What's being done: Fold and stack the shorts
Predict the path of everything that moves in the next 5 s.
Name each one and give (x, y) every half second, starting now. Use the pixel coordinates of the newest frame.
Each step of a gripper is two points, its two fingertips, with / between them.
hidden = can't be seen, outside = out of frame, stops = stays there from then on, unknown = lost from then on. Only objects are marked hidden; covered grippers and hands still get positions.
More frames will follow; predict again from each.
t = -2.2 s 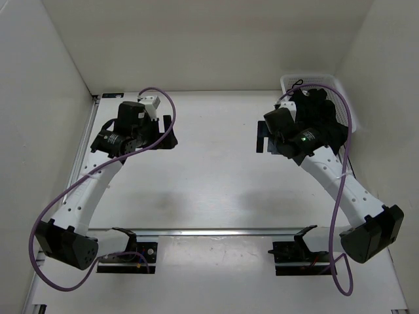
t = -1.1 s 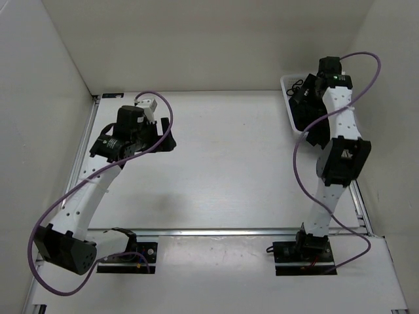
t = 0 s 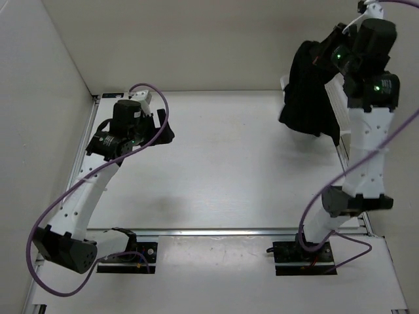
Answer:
black shorts: (310, 95) (230, 171) (211, 197) (211, 199) (205, 158) (207, 135) (216, 150) (216, 150) (221, 156) (231, 167) (228, 167)
robot's left gripper: (151, 136)/(172, 134) (131, 128)/(152, 121) (157, 170)/(175, 165) (184, 194)/(197, 192) (192, 149)/(192, 149) (189, 127)/(209, 127) (167, 146)/(181, 142) (181, 169)/(198, 165) (204, 173)/(204, 173) (216, 164)/(233, 168) (161, 180)/(180, 174)
robot's right gripper: (312, 49)/(312, 49) (264, 105)/(266, 105) (260, 157)/(262, 157) (224, 160)/(243, 160) (222, 132)/(222, 132) (246, 122)/(264, 121) (265, 147)/(281, 149) (225, 165)/(243, 166) (261, 150)/(279, 156) (275, 161)/(293, 169) (254, 196)/(273, 203)

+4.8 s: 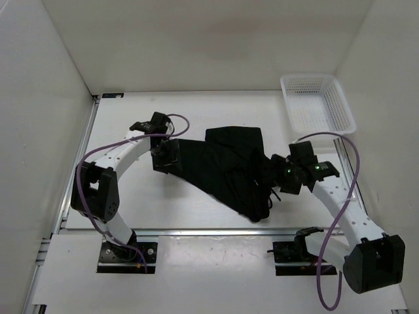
black shorts: (228, 167) (228, 167) (227, 157) (228, 105) (222, 120) (216, 145) (214, 151) (212, 146) (214, 145) stops
robot's left gripper: (169, 172)/(182, 169) (165, 181)/(181, 175) (172, 162)/(172, 162) (137, 91)/(137, 91) (145, 191)/(158, 181) (144, 190)/(160, 177) (154, 184)/(155, 183) (153, 167)/(153, 167) (144, 134)/(146, 133) (161, 191)/(177, 182) (179, 185)/(179, 185)
robot's right gripper: (262, 182)/(280, 189) (251, 211)/(271, 216) (257, 190)/(257, 190) (276, 76)/(276, 76) (267, 187)/(284, 195) (259, 173)/(274, 184) (255, 180)/(266, 190) (260, 166)/(260, 166) (266, 141)/(266, 141) (268, 164)/(268, 164) (269, 165)/(269, 165)

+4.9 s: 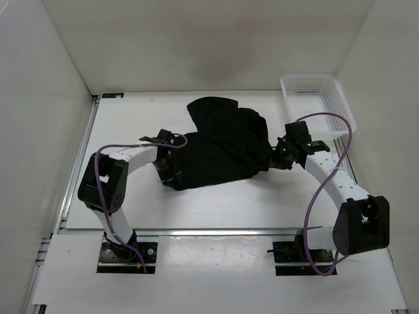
black shorts: (217, 146) (212, 132) (197, 130) (196, 155) (207, 164) (212, 164) (212, 164) (212, 164) (202, 164) stops
robot's left gripper: (176, 187)/(181, 185) (156, 127)/(156, 127) (109, 98)/(109, 98) (71, 98)/(71, 98) (126, 92)/(138, 84) (158, 147)/(161, 146) (180, 211)/(188, 211) (186, 201)/(186, 201) (150, 173)/(150, 173) (148, 183)/(157, 178) (164, 206)/(166, 205)
robot's right gripper: (269, 165)/(269, 165) (270, 150)/(270, 150) (278, 121)/(278, 121) (296, 129)/(296, 129) (254, 117)/(273, 121) (263, 148)/(280, 152) (264, 179)/(275, 183) (262, 177)/(276, 183) (256, 172)/(272, 178) (251, 172)/(265, 178) (256, 171)/(256, 171)

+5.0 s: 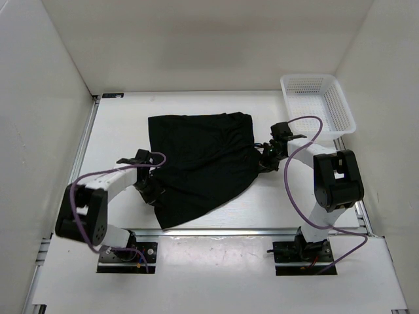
black shorts: (200, 164) (207, 164) (207, 164) (207, 164) (208, 163) (212, 160) (210, 148) (206, 134) (206, 136) stops
robot's left gripper: (165, 206)/(165, 206) (165, 185)/(165, 185) (151, 193)/(156, 189) (158, 216)/(164, 211) (161, 209)/(161, 209) (156, 191)/(156, 191) (157, 124)/(157, 124) (153, 110)/(160, 103) (146, 131)/(156, 124) (158, 158)/(167, 153) (159, 157)/(159, 157)
robot's right gripper: (257, 171)/(257, 171) (262, 184)/(272, 189) (264, 179)/(277, 187) (264, 180)/(277, 188) (262, 185)/(268, 189) (270, 191)/(270, 191) (272, 156)/(272, 156) (251, 112)/(267, 121) (258, 142)/(275, 151) (252, 141)/(267, 150) (258, 151)/(260, 152)

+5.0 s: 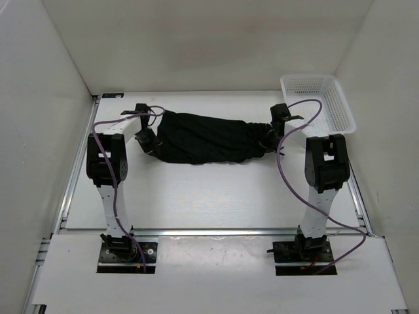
black shorts: (207, 139) (206, 177) (204, 179) (204, 179) (209, 178) (210, 177) (200, 179) stops
robot's left gripper: (159, 157)/(159, 157) (148, 188)/(149, 188) (141, 177)/(150, 171) (150, 179)/(150, 179) (167, 184)/(167, 184) (168, 184)/(168, 184) (167, 184)/(167, 184) (146, 179)/(151, 175) (145, 171)/(151, 168) (149, 172)/(155, 169) (149, 173)/(154, 170)
robot's right gripper: (258, 151)/(260, 152) (260, 191)/(268, 194) (260, 187)/(274, 193) (264, 192)/(264, 192) (274, 174)/(276, 175) (236, 157)/(238, 156) (203, 167)/(204, 166) (180, 174)/(197, 166) (216, 162)/(231, 162) (196, 171)/(213, 172) (195, 172)/(209, 172)

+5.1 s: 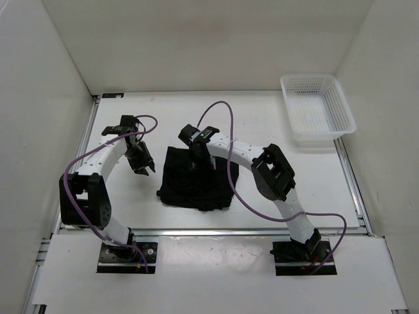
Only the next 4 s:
black shorts: (198, 179) (195, 179) (190, 178) (190, 179) (190, 179) (190, 179) (188, 178) (183, 174) (177, 171)
robot's left gripper: (149, 174)/(154, 171) (148, 174)/(154, 171) (154, 181)/(154, 181) (139, 168)/(140, 167) (157, 170)/(175, 164) (165, 172)/(176, 169) (172, 163)/(173, 163) (170, 154)/(172, 154) (131, 151)/(150, 143)
robot's right gripper: (197, 173)/(208, 173) (203, 172)/(204, 172) (172, 163)/(182, 161) (175, 172)/(190, 168) (228, 158)/(246, 160) (229, 161)/(248, 162) (231, 160)/(250, 161) (235, 163)/(254, 165) (242, 165)/(264, 168)

